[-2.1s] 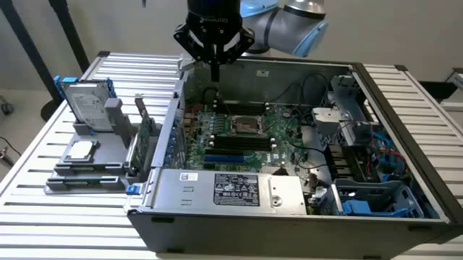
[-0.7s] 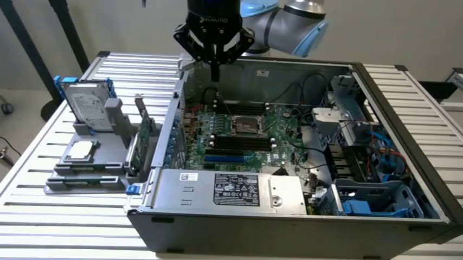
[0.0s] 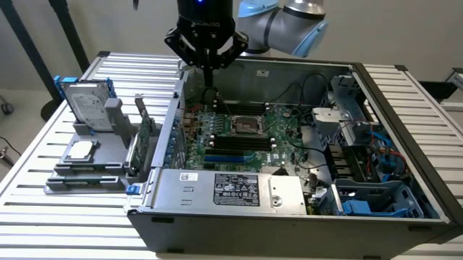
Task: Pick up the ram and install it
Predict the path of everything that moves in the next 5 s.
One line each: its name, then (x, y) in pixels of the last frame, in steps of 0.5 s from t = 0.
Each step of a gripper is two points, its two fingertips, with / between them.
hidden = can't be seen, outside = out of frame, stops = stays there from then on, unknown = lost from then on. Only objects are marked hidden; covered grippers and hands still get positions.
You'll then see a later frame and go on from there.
gripper: (208, 84)/(208, 84) (195, 86)/(195, 86) (182, 87)/(182, 87) (168, 89)/(168, 89) (155, 90)/(154, 90) (141, 92)/(140, 92) (126, 95)/(126, 95) (111, 97)/(111, 97) (97, 101)/(97, 101) (83, 104)/(83, 104) (70, 108)/(70, 107)

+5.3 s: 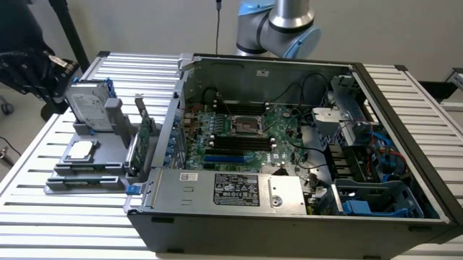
gripper: (64, 109)/(63, 109) (58, 112)/(58, 112) (56, 113)/(56, 113) (55, 114)/(55, 114) (55, 114)/(55, 114) (55, 114)/(55, 114) (55, 114)/(54, 114) (54, 116)/(54, 116) (54, 118)/(54, 118) stops

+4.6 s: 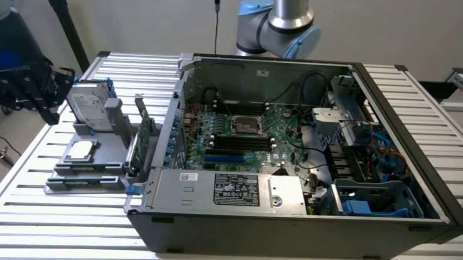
gripper: (55, 120)/(54, 120) (55, 122)/(55, 122) (55, 124)/(55, 124) (56, 125)/(55, 126) (56, 127)/(55, 127) (56, 129)/(56, 129) (56, 130)/(56, 130) (57, 132)/(56, 132) (57, 133)/(57, 134) stops

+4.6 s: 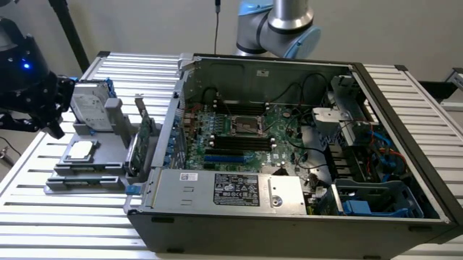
gripper: (58, 135)/(57, 135) (58, 137)/(58, 137) (60, 138)/(59, 138) (61, 138)/(61, 139) (61, 139)/(61, 139) (61, 139)/(61, 139) (61, 139)/(61, 139) (60, 139)/(60, 139) (59, 139)/(59, 139) (58, 139)/(58, 139) (59, 137)/(54, 144)

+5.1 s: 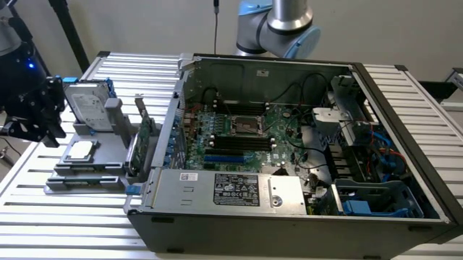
gripper: (60, 137)/(53, 146) (59, 141)/(53, 150) (60, 145)/(53, 156) (62, 150)/(53, 162) (64, 153)/(56, 165) (66, 156)/(58, 168) (67, 159)/(61, 171) (69, 162)/(63, 174) (71, 164)/(65, 177) stops

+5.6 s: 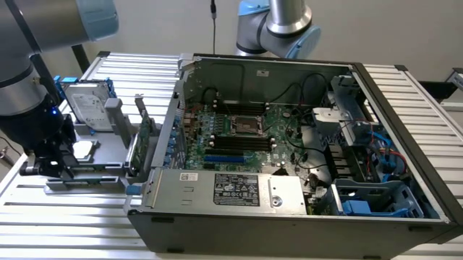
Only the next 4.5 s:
gripper: (72, 167)/(67, 179) (74, 169)/(68, 181) (75, 172)/(70, 184) (78, 174)/(73, 187) (81, 175)/(77, 187) (83, 175)/(79, 188) stops

